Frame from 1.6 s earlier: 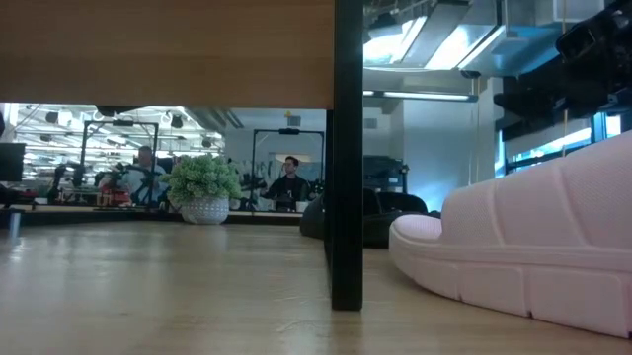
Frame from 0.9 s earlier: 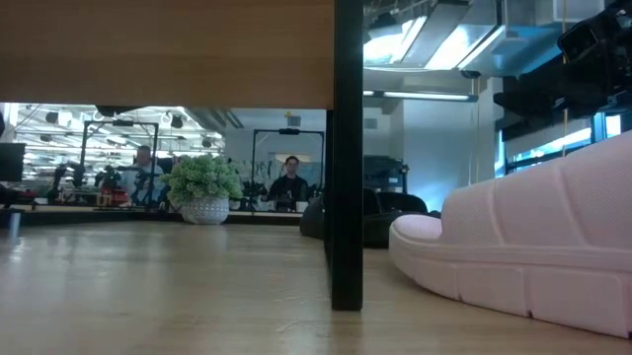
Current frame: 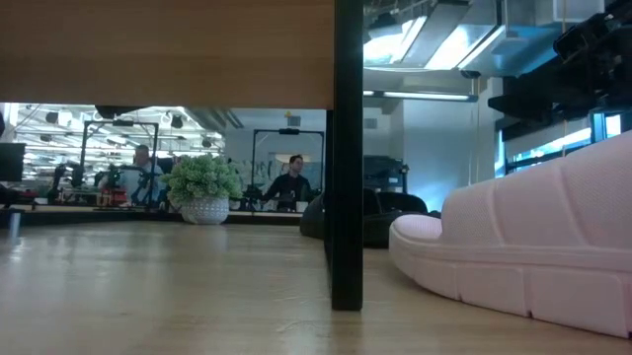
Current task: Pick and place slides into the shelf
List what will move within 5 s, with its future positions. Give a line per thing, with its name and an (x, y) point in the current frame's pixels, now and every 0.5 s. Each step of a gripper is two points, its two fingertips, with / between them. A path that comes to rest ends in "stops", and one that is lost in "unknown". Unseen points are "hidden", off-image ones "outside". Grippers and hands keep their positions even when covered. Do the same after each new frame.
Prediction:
robot's left gripper: (175, 101)/(175, 86) (174, 101)/(176, 86) (174, 102)/(176, 86) (176, 82)/(175, 62) (221, 60)/(230, 47) (295, 96)/(307, 86) (328, 137)/(336, 121) (327, 175)/(336, 155) (325, 207)/(336, 187) stops
robot's right gripper: (506, 86)/(489, 101) (506, 85)/(489, 102) (503, 86)/(488, 102) (499, 89)/(486, 103) (493, 91)/(485, 106) (493, 91)/(485, 106) (493, 91)/(485, 106) (492, 96)/(484, 111) stops

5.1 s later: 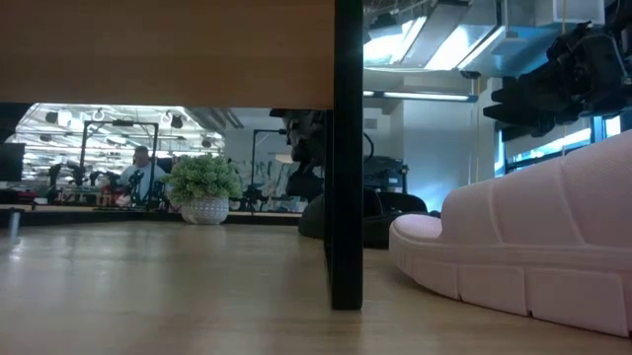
robot's left gripper: (326, 205)/(339, 179) (337, 203)/(347, 174) (340, 199)/(347, 178) (349, 175)/(351, 163) (337, 197)/(339, 193) (348, 191)/(350, 186) (349, 191)/(355, 177) (335, 212)/(349, 198) (343, 206)/(356, 188) stops
robot's right gripper: (492, 96)/(484, 111) (492, 96)/(484, 111) (492, 96)/(484, 111) (492, 96)/(484, 111) (501, 97)/(486, 111) (484, 127)/(473, 133) (479, 127)/(468, 134) (476, 134)/(466, 140) (464, 140)/(454, 143) (436, 141)/(414, 145) (399, 187)/(380, 189)

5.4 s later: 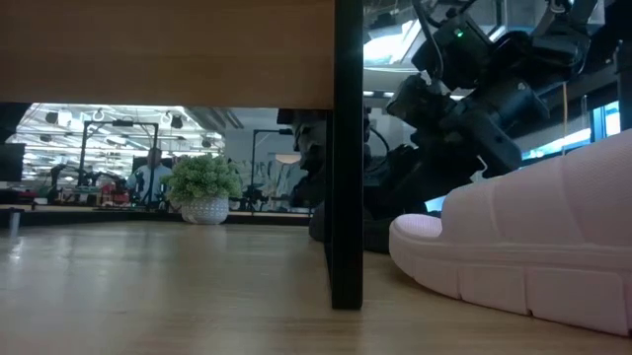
black slide sandal: (370, 219) (369, 217) (369, 217) (368, 210) (363, 190) (324, 128) hidden hidden hidden hidden hidden
robot's left gripper: (338, 217)/(351, 196) (351, 203)/(360, 184) (354, 197)/(355, 196) (351, 176)/(351, 176) (343, 158)/(343, 157) (311, 95)/(311, 95) outside outside outside outside outside
robot's right gripper: (384, 205)/(369, 205) (386, 212)/(372, 209) (387, 214)/(374, 211) (398, 196)/(385, 195) (425, 147)/(414, 151) (425, 147)/(414, 150) (424, 146)/(414, 150) (421, 143)/(413, 149) (412, 132)/(406, 141) (397, 128)/(396, 138) (398, 128)/(397, 138)

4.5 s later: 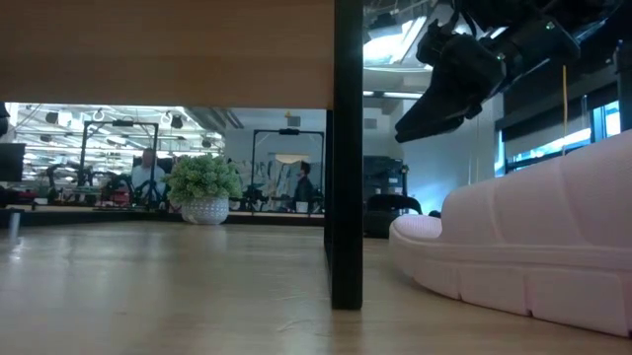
robot's left gripper: outside outside outside outside (115, 14)/(115, 5) (121, 35)/(120, 24) (133, 63)/(133, 32) (134, 78)/(136, 50) (160, 57)/(158, 37) (188, 3)/outside outside

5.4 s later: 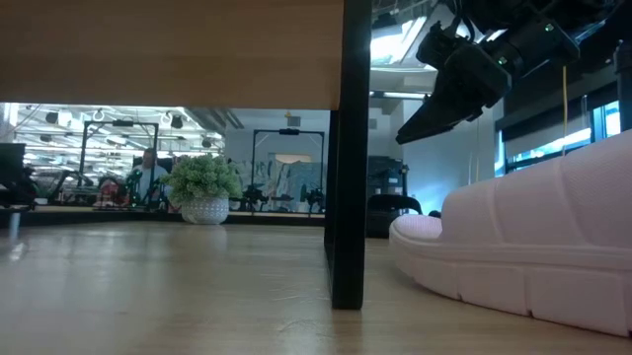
wooden shelf with black frame: (193, 100) (192, 100) (191, 100) (191, 100) (192, 100) (193, 100) (186, 102) (180, 104) stops
robot's left gripper: outside (130, 2)/(110, 0) (131, 32)/(114, 32) (130, 32)/(113, 32) (130, 32)/(113, 32) (126, 33)/(119, 33) (114, 8)/(114, 8) outside outside outside outside
robot's right gripper: (400, 133)/(397, 140) (400, 133)/(397, 140) (400, 133)/(397, 140) (400, 133)/(397, 140) (400, 133)/(397, 140) (400, 133)/(397, 139) (397, 130)/(395, 136) (389, 117)/(387, 125) (376, 91)/(376, 104) (374, 89)/(375, 102) (373, 84)/(374, 98)

